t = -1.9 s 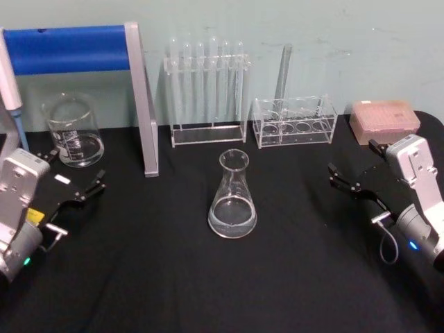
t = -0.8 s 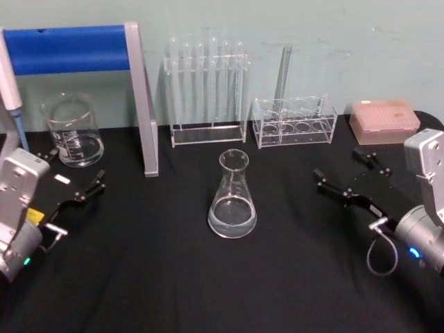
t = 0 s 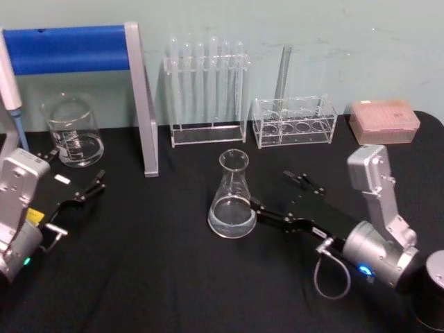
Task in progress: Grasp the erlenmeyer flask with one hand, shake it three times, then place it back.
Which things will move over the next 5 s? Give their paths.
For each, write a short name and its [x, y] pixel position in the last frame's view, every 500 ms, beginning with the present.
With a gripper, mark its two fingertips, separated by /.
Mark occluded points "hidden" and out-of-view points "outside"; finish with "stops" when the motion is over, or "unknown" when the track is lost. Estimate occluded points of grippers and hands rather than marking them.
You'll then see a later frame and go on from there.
glass erlenmeyer flask: [232, 198] [232, 198] [232, 198] [232, 198] [232, 198] [235, 188] [238, 176] [241, 162] [219, 174] [191, 192] [236, 156]
robot's right gripper: [252, 199]/[285, 174] [224, 187]/[256, 160] [212, 174]/[245, 149] [212, 174]/[244, 150] [218, 169]/[238, 154] [222, 166]/[237, 155] [230, 136]/[246, 124] [234, 124]/[251, 113] [198, 141]/[214, 128] [175, 159]/[191, 144] [221, 121]/[237, 110]

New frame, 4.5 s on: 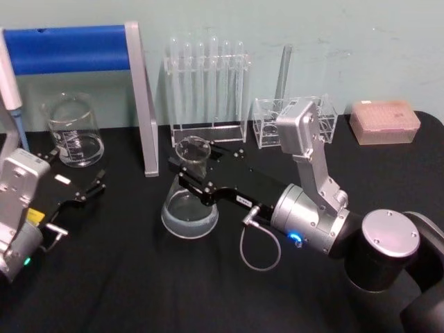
glass erlenmeyer flask: [191, 192] [236, 156] [279, 132] [284, 131] [256, 150] [222, 174] [217, 175] [243, 155] [281, 132] [299, 124] [265, 141]
robot's right gripper: [175, 159]/[191, 144] [221, 121]/[237, 110] [279, 95]/[297, 86] [283, 94]/[301, 86] [238, 118]/[254, 108] [202, 146]/[217, 133] [197, 147]/[212, 134] [233, 119]/[250, 108] [276, 96]/[294, 88] [297, 88]/[315, 81] [256, 105]/[274, 96]

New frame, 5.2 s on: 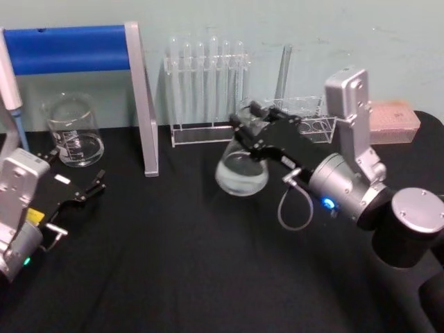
glass erlenmeyer flask: [245, 152] [214, 177] [223, 171] [259, 148] [288, 132] [284, 135] [255, 152] [247, 160] [242, 172] [237, 187] [236, 195]
robot's right gripper: [234, 118]/[251, 107] [201, 143]/[217, 130] [206, 141]/[221, 128] [253, 110]/[270, 100] [287, 96]/[305, 88] [276, 102]/[293, 94] [245, 119]/[262, 109] [237, 126]/[253, 115] [231, 140]/[247, 129] [225, 154]/[240, 144] [223, 163]/[238, 153]

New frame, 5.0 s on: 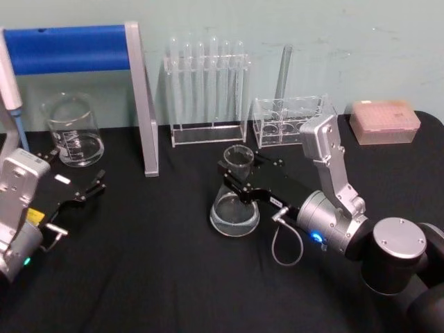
robot's right gripper: [223, 163]/[238, 153] [224, 168]/[239, 157] [224, 170]/[239, 159] [222, 171]/[241, 158] [216, 177]/[248, 153] [220, 184]/[252, 159] [245, 198]/[276, 172] [291, 166]/[328, 148] [304, 144]/[344, 128] stops

